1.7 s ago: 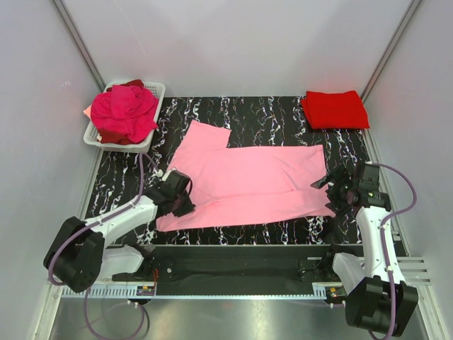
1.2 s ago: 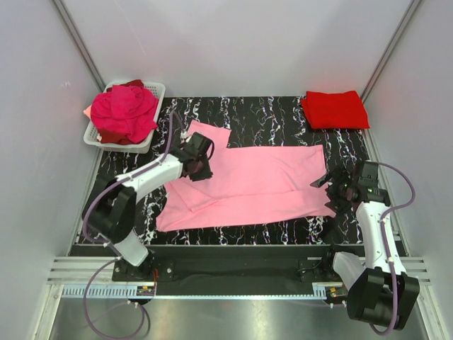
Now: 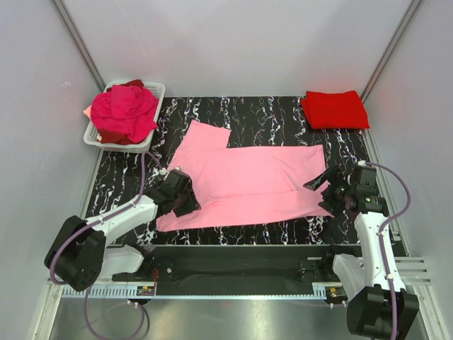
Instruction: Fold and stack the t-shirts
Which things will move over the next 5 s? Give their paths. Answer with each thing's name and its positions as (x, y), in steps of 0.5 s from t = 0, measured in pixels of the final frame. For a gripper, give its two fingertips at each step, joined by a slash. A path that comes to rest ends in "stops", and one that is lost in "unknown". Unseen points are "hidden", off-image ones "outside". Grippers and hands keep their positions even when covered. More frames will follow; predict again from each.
robot's left gripper: (191, 210)/(200, 207) (195, 206)/(195, 206) (203, 179)/(208, 178) (193, 133)/(204, 132) (186, 125)/(199, 121) (195, 123)/(204, 119) (200, 123)/(200, 123) (192, 128)/(192, 128) (197, 125)/(197, 125) (197, 130)/(197, 130) (196, 130)/(196, 130)
robot's right gripper: (305, 185)/(319, 202) (305, 185)/(319, 203) (305, 186)/(318, 203) (304, 185)/(319, 202) (302, 183)/(317, 199) (302, 179)/(317, 194) (302, 179)/(317, 195) (309, 152)/(324, 168) (316, 138)/(329, 149) (319, 139)/(328, 146) (322, 147)/(322, 147)

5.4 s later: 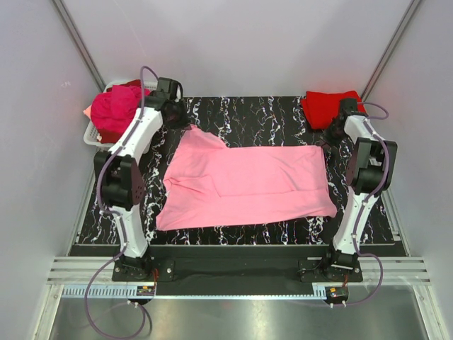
light pink t-shirt: (241, 185) (245, 187) (245, 193) (244, 196) (244, 195) (243, 190) (238, 190) stops
robot's left gripper: (190, 128)/(190, 128) (177, 154)/(177, 154) (168, 162)/(168, 162) (161, 195)/(170, 193) (167, 199)/(178, 195) (183, 190)/(190, 188) (215, 132)/(229, 128) (197, 116)/(219, 111) (171, 181)/(195, 178) (157, 192)/(182, 190) (155, 190)/(179, 188)
robot's right gripper: (321, 146)/(321, 146) (325, 151)/(325, 151) (325, 162)/(325, 162) (322, 177)/(337, 190) (309, 169)/(324, 181) (288, 184)/(298, 192) (228, 239)/(244, 242) (240, 179)/(260, 183) (222, 153)/(236, 152) (228, 145)/(240, 146) (232, 131)/(242, 133)

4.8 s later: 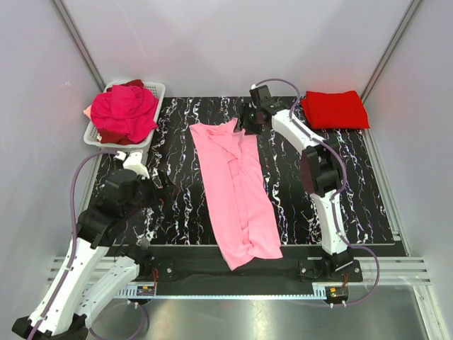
light pink t-shirt: (238, 192) (238, 192) (238, 192) (237, 192) (236, 193) (236, 193) (236, 193) (237, 193) (238, 185) (239, 178) (240, 175)
robot's left gripper: (155, 190)/(179, 188) (156, 190)/(179, 188) (156, 190)/(179, 188) (155, 190)/(179, 188) (154, 190)/(178, 187) (168, 185)/(191, 180) (183, 157)/(203, 152) (192, 147)/(200, 144) (208, 128)/(208, 128) (194, 123)/(211, 117) (204, 190)/(225, 186)
robot's right gripper: (235, 132)/(245, 134) (232, 135)/(242, 137) (235, 140)/(242, 142) (229, 144)/(229, 144) (198, 165)/(213, 165) (222, 137)/(239, 138) (237, 143)/(252, 143) (247, 141)/(251, 141) (258, 132)/(258, 132) (256, 121)/(270, 130) (263, 178)/(279, 188)

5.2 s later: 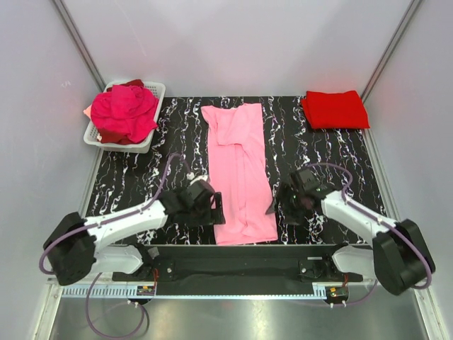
light pink t-shirt: (240, 175) (240, 175) (240, 175) (240, 175) (237, 168) (235, 161) (236, 157) stops
robot's left gripper: (203, 222)/(224, 220) (201, 238)/(221, 235) (211, 239)/(226, 236) (218, 239)/(218, 239) (220, 244)/(220, 244) (211, 192)/(212, 192) (212, 163)/(213, 163) (210, 157)/(212, 157) (193, 132)/(215, 127) (190, 197)/(211, 192) (201, 199)/(219, 194)
robot's right gripper: (267, 212)/(282, 221) (273, 228)/(285, 234) (271, 235)/(276, 237) (274, 236)/(274, 236) (277, 237)/(277, 237) (265, 178)/(265, 178) (264, 151)/(264, 151) (260, 147)/(260, 147) (262, 132)/(279, 138) (271, 184)/(282, 189) (267, 186)/(276, 191)

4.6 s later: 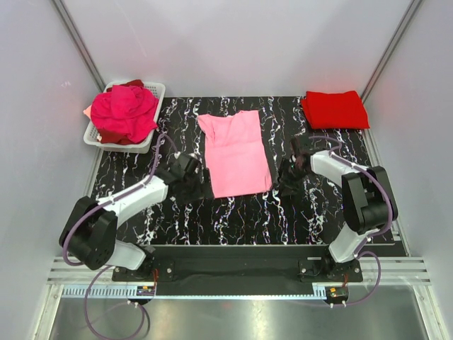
light pink t-shirt: (236, 154) (236, 154) (236, 155) (236, 159) (236, 160) (236, 160) (236, 163) (240, 188) (242, 188) (243, 185) (242, 180)
robot's left gripper: (192, 201)/(213, 196) (202, 199)/(219, 194) (214, 194)/(214, 194) (208, 193)/(209, 192) (194, 208)/(212, 203) (200, 203)/(213, 199) (210, 202)/(210, 202) (215, 234)/(215, 234) (207, 201)/(207, 201) (209, 177)/(210, 177) (202, 151)/(217, 147)
robot's right gripper: (271, 188)/(282, 194) (267, 186)/(275, 190) (269, 187)/(269, 187) (273, 187)/(283, 191) (271, 200)/(284, 206) (263, 195)/(269, 198) (267, 198)/(267, 198) (275, 222)/(275, 222) (278, 199)/(278, 199) (276, 172)/(276, 172) (260, 136)/(278, 145)

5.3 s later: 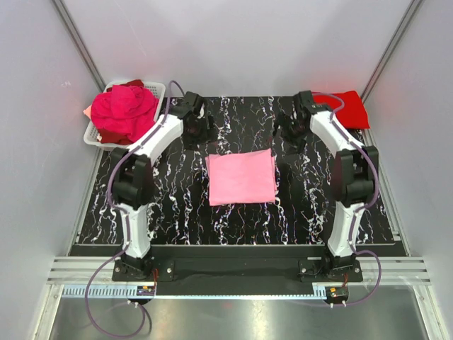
light pink t-shirt: (242, 178) (244, 176) (252, 169) (266, 158) (298, 128) (319, 111) (326, 104) (330, 108) (334, 111) stops
robot's left gripper: (198, 149)/(216, 145) (178, 169)/(198, 164) (160, 192)/(181, 188) (151, 192)/(173, 187) (145, 190)/(168, 185) (145, 190)/(168, 184) (145, 190)/(168, 185) (145, 190)/(168, 185) (147, 191)/(170, 186) (144, 191)/(167, 185) (138, 190)/(161, 184)
robot's right gripper: (267, 144)/(286, 154) (266, 164)/(281, 174) (266, 171)/(266, 172) (286, 143)/(286, 143) (312, 111)/(312, 111) (339, 88)/(339, 88) (340, 84)/(340, 84) (356, 84)/(358, 84) (350, 105)/(369, 114) (351, 68)/(371, 83) (261, 169)/(279, 177)

